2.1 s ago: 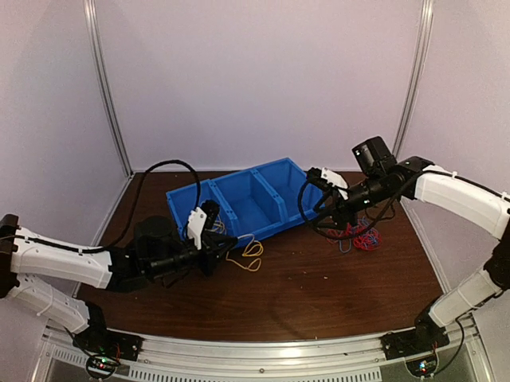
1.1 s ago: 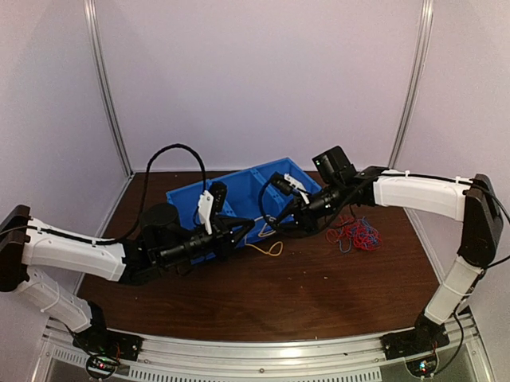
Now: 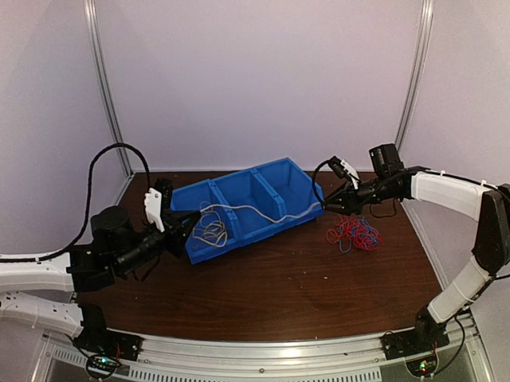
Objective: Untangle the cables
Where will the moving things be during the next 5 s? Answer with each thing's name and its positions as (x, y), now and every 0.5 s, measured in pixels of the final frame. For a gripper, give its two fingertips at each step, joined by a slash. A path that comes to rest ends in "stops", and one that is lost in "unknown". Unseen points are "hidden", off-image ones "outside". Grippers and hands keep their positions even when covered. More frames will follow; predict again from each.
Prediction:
yellow cable: (260, 213) (215, 171) (221, 169) (204, 167) (198, 177) (201, 198) (205, 218) (209, 226) stops
robot's left gripper: (198, 212)/(198, 212) (201, 150)/(201, 150) (194, 136)/(194, 136) (192, 155)/(192, 155) (177, 111)/(177, 110) (192, 165)/(192, 165) (200, 191)/(200, 191) (206, 209)/(206, 209) (191, 196)/(213, 199) (199, 175)/(216, 183) (251, 190)/(259, 199)
robot's right gripper: (322, 207)/(326, 201) (323, 214)/(325, 207) (326, 213)/(329, 205) (329, 218)/(333, 208) (329, 219)/(333, 209) (329, 219)/(334, 209) (330, 220)/(334, 210) (330, 221)/(334, 210) (329, 220)/(334, 208) (329, 212)/(322, 196) (341, 209)/(344, 200)

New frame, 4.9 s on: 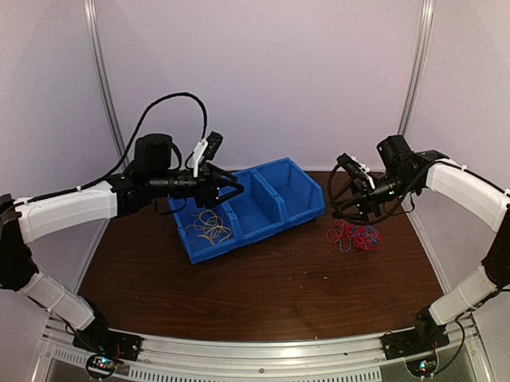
red cable: (351, 232) (351, 232) (351, 232) (350, 230) (349, 226) (345, 219) (339, 210) (335, 206) (333, 207) (323, 222) (307, 233)
tangle of red and blue cables: (359, 236) (359, 236) (359, 236) (358, 235) (358, 235) (347, 243) (329, 258) (321, 265) stops
robot's left gripper: (237, 181)/(243, 190) (228, 189)/(241, 200) (219, 182)/(235, 193) (217, 182)/(234, 192) (218, 182)/(234, 193) (246, 202)/(256, 218) (298, 190)/(310, 208) (326, 192)/(334, 204) (334, 198)/(340, 214) (337, 204)/(337, 204) (298, 214)/(298, 214)
robot's right gripper: (334, 215)/(331, 204) (366, 205)/(375, 200) (345, 207)/(353, 202) (339, 219)/(344, 216) (340, 216)/(340, 216) (353, 184)/(353, 184) (359, 148)/(359, 148) (361, 141)/(361, 141) (356, 148)/(356, 148) (355, 155)/(352, 147) (365, 185)/(345, 167)

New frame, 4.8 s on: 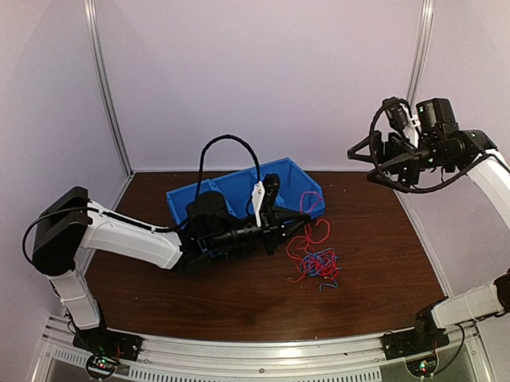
red cable: (311, 238) (298, 222) (270, 219) (250, 215) (236, 208) (166, 164) (147, 149) (217, 188) (246, 187) (249, 178) (246, 169)
tangle of red and blue cables: (321, 265) (315, 267) (277, 278) (261, 283) (261, 279) (298, 255) (335, 236) (342, 234) stops
robot's left gripper: (309, 217)/(309, 217) (284, 192)/(284, 193) (262, 173)/(262, 173) (246, 174)/(246, 174) (224, 168)/(224, 168) (153, 100)/(153, 100) (154, 111)/(155, 111) (220, 157)/(221, 157) (251, 162)/(251, 162) (253, 135)/(253, 135) (251, 133)/(251, 133)
robot's right gripper: (367, 176)/(349, 155) (350, 209)/(340, 190) (317, 243)/(321, 224) (277, 265)/(281, 240) (259, 273)/(260, 270) (300, 241)/(301, 241) (340, 227)/(349, 218) (334, 193)/(344, 179) (284, 209)/(286, 192) (264, 215)/(263, 199) (259, 206)/(259, 206)

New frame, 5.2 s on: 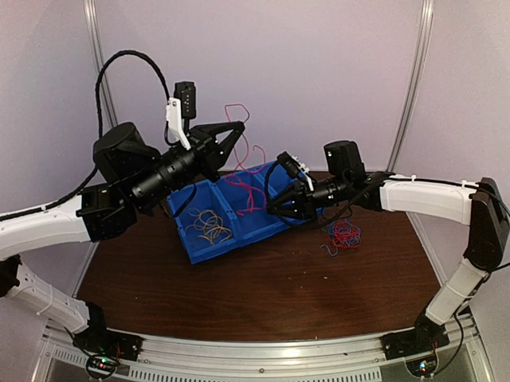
red cable: (244, 166) (239, 164) (241, 168) (200, 137) (196, 139) (207, 173) (191, 173) (181, 178) (185, 188) (189, 197) (200, 207)
robot's left gripper: (242, 125)/(242, 125) (240, 123)/(240, 123) (235, 123)/(235, 123) (151, 73)/(152, 73) (122, 78)/(122, 77) (161, 119)/(161, 119) (169, 134)/(169, 134) (180, 144)/(181, 144) (191, 154)/(192, 154) (199, 168)/(199, 169) (216, 185)/(216, 185)
robot's right gripper: (268, 211)/(267, 207) (251, 212)/(247, 200) (251, 212)/(251, 212) (290, 215)/(290, 215) (298, 210)/(298, 210) (276, 208)/(276, 208) (236, 201)/(236, 201) (206, 199)/(210, 195) (230, 212)/(240, 201) (336, 191)/(346, 184) (355, 184)/(364, 177)

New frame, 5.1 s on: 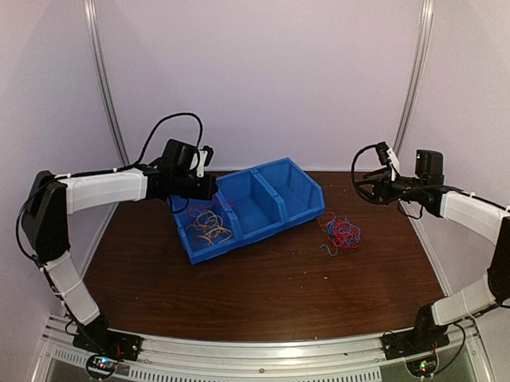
red cable: (204, 209) (198, 207) (196, 216) (199, 222) (201, 224) (201, 224) (201, 224) (201, 224) (201, 210) (205, 136) (221, 112)
robot's left gripper: (216, 189)/(216, 189) (196, 185)/(196, 185) (195, 196)/(195, 196) (204, 207)/(204, 207) (198, 205)/(207, 207) (187, 174)/(201, 177) (190, 202)/(206, 202) (193, 210)/(207, 209) (198, 190)/(198, 190) (198, 75)/(199, 75) (224, 66)/(224, 66)
robot's right gripper: (355, 185)/(363, 177) (354, 186)/(362, 178) (354, 186)/(362, 178) (354, 187)/(361, 179) (352, 190)/(360, 182) (352, 190)/(360, 183) (352, 191)/(360, 183) (352, 191)/(360, 184) stops

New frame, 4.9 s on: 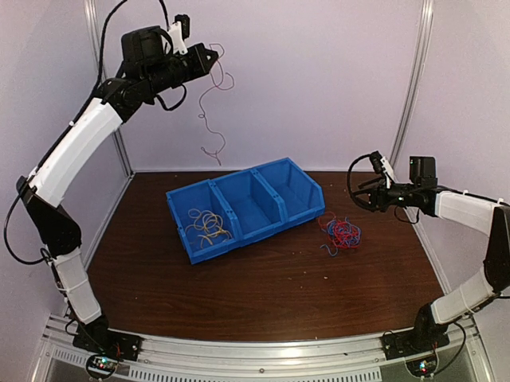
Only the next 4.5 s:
yellow cable: (209, 224) (209, 224) (209, 224) (209, 224) (209, 224) (208, 224) (198, 221) stops
yellow cable: (210, 228) (210, 228) (210, 228) (210, 228) (210, 228) (210, 227) (198, 224) stops
red cable: (214, 103) (238, 155) (249, 197) (250, 209) (250, 210) (250, 210) (243, 213) stops
robot's left gripper: (218, 57)/(218, 57) (244, 134)/(244, 134) (242, 183)/(243, 183) (226, 180)/(239, 181) (173, 208)/(194, 207) (172, 218)/(183, 217) (158, 205)/(173, 205) (197, 155)/(212, 158) (199, 169)/(213, 174) (198, 165)/(212, 171)
robot's right gripper: (351, 195)/(359, 187) (351, 197)/(358, 190) (349, 202)/(357, 195) (349, 203)/(357, 196) (348, 205)/(355, 198) (348, 206)/(355, 199) (348, 206)/(355, 199) (353, 199)/(358, 195) (332, 208)/(338, 204) (331, 215)/(335, 213)

